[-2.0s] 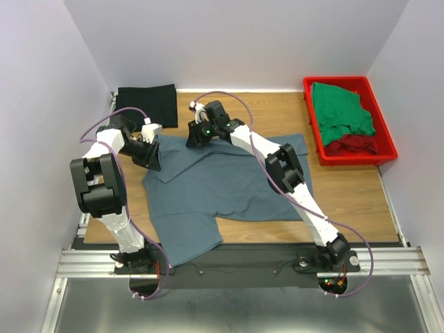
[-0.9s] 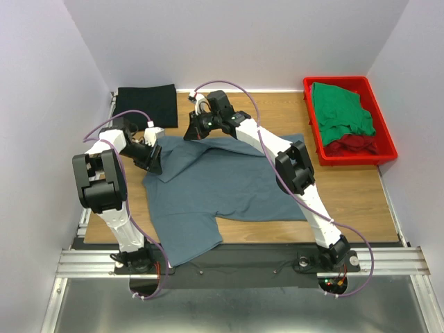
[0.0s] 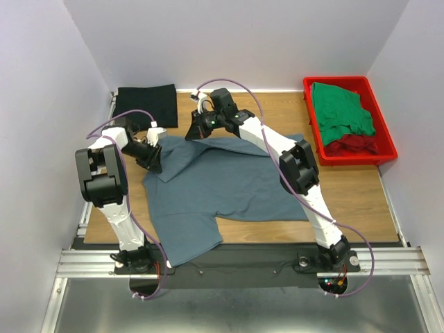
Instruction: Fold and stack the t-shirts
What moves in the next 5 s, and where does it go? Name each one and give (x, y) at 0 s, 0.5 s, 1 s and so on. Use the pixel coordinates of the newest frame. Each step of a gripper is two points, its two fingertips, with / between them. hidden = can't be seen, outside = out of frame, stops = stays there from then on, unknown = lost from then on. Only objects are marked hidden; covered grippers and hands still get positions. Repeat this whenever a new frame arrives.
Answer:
blue-grey t-shirt: (221, 188) (221, 188) (221, 188) (221, 188) (221, 189) (221, 189) (221, 189) (221, 189) (220, 188) (218, 181) (217, 176)
left gripper: (156, 173)/(162, 173) (160, 174)/(162, 173) (157, 171)/(159, 170) (156, 173)/(158, 172) (158, 179)/(160, 179) (156, 184)/(163, 185) (158, 156)/(166, 156) (161, 146)/(168, 147) (157, 152)/(162, 153) (155, 143)/(162, 144) (148, 145)/(157, 142)
right gripper: (185, 139)/(187, 139) (187, 141)/(189, 142) (192, 146)/(194, 146) (196, 150)/(198, 151) (200, 159)/(203, 160) (205, 164)/(213, 163) (248, 139)/(258, 138) (290, 138)/(298, 136) (291, 149)/(297, 149) (286, 138)/(295, 137) (291, 131)/(301, 134)

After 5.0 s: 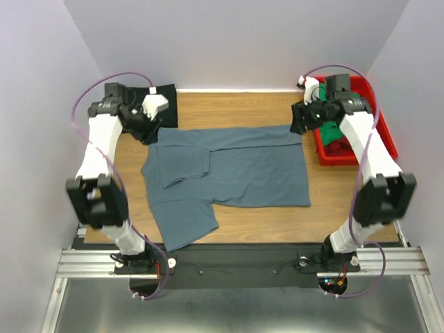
blue-grey t-shirt: (217, 176) (217, 176) (217, 176) (217, 176) (217, 176) (218, 176) (219, 175) (223, 162) (223, 158) stops
left gripper: (148, 144)/(157, 142) (144, 192)/(155, 190) (144, 211)/(155, 209) (149, 216)/(158, 214) (152, 214)/(156, 213) (151, 213)/(154, 213) (148, 207)/(151, 207) (146, 180)/(148, 179) (151, 163)/(154, 163) (154, 162)/(157, 162) (154, 160)/(157, 160)
right gripper: (291, 131)/(301, 134) (299, 189)/(310, 193) (302, 206)/(313, 212) (304, 207)/(312, 212) (308, 206)/(312, 208) (310, 203)/(313, 204) (316, 203)/(319, 204) (317, 175)/(320, 176) (307, 154)/(309, 155) stops

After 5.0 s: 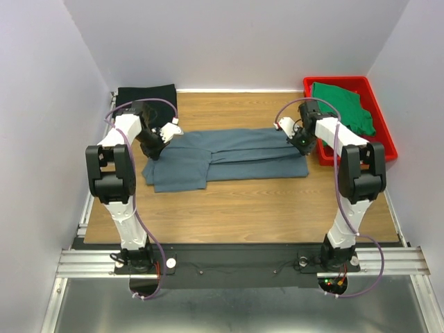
left gripper: (154, 160)/(157, 160) (152, 155)/(156, 155) (150, 158)/(157, 159) (146, 175)/(156, 175) (151, 186)/(160, 190) (153, 187)/(161, 189) (155, 185)/(161, 186) (157, 178)/(160, 178) (155, 152)/(158, 151) (156, 139)/(158, 138) (160, 151)/(162, 150)
right gripper: (303, 153)/(306, 154) (304, 154)/(308, 155) (300, 152)/(306, 156) (291, 152)/(298, 155) (243, 174)/(253, 171) (208, 183)/(217, 181) (202, 184)/(208, 183) (200, 178)/(203, 178) (197, 150)/(200, 151) (198, 144)/(200, 144) (198, 148)/(200, 149)

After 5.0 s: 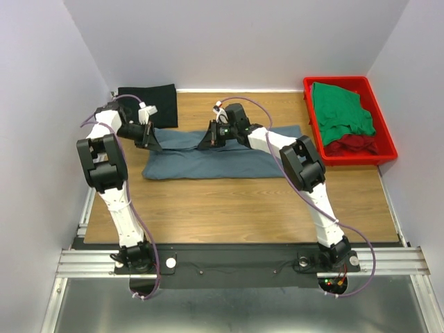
blue-grey t-shirt: (225, 153) (225, 153) (225, 153) (225, 154) (227, 161) (236, 174) (250, 174) (258, 171) (249, 172) (235, 189) (232, 179)
left gripper: (160, 151)/(162, 150) (160, 163)/(163, 162) (153, 159)/(159, 160) (162, 154)/(170, 155) (173, 158)/(178, 160) (180, 161)/(184, 162) (203, 151)/(207, 152) (215, 139)/(220, 140) (192, 130)/(198, 131) (195, 148)/(201, 150) (199, 139)/(205, 140)
right gripper: (198, 148)/(200, 149) (203, 156)/(205, 157) (214, 150)/(222, 151) (249, 144)/(257, 145) (256, 172)/(262, 172) (257, 191)/(265, 189) (275, 174)/(283, 173) (280, 177)/(287, 176) (263, 193)/(270, 192) (237, 195)/(246, 193) (243, 200)/(251, 199)

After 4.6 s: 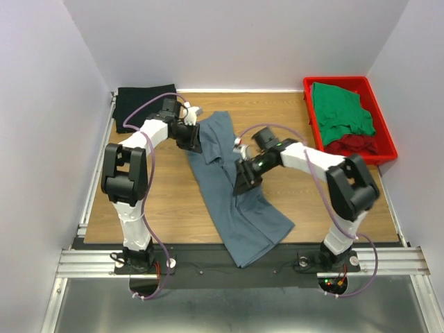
blue-grey t-shirt: (233, 191) (232, 177) (229, 167) (225, 170) (225, 170) (225, 168) (227, 156) stops
left gripper: (196, 151)/(202, 153) (200, 137)/(205, 138) (202, 128)/(207, 129) (196, 138)/(203, 139) (200, 145)/(207, 146) (206, 141)/(212, 141) (208, 127)/(214, 127) (172, 119)/(186, 102) (191, 202)/(188, 168) (193, 234)/(200, 204) (196, 233)/(204, 205)
right gripper: (233, 195)/(242, 193) (245, 201)/(253, 200) (252, 208)/(259, 207) (240, 203)/(248, 202) (227, 153)/(237, 152) (227, 137)/(235, 137) (228, 123)/(237, 123) (248, 109)/(264, 120) (256, 195)/(280, 205) (257, 207)/(263, 229) (255, 212)/(262, 229)

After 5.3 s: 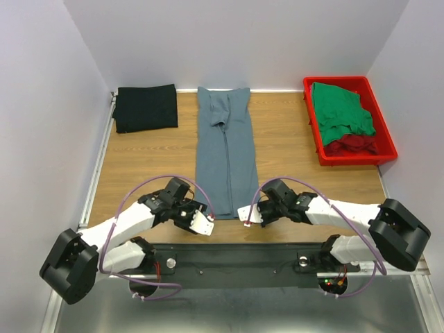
blue-grey t-shirt: (227, 156) (227, 156) (226, 158) (225, 149) (224, 142) (222, 137) stops
left gripper: (196, 232)/(206, 207) (197, 223)/(203, 211) (198, 217)/(200, 210) (198, 186)/(199, 181) (197, 157)/(197, 152) (195, 141)/(196, 137) (195, 146)/(196, 137) (196, 169)/(197, 150) (200, 190)/(201, 164) (203, 187)/(203, 163) (202, 180)/(203, 172)
right gripper: (255, 214)/(261, 225) (255, 215)/(259, 222) (256, 209)/(258, 215) (254, 180)/(256, 185) (252, 153)/(253, 157) (248, 139)/(249, 142) (246, 138)/(247, 146) (246, 150)/(244, 167) (245, 158)/(242, 180) (243, 166)/(241, 187) (242, 173)/(242, 181)

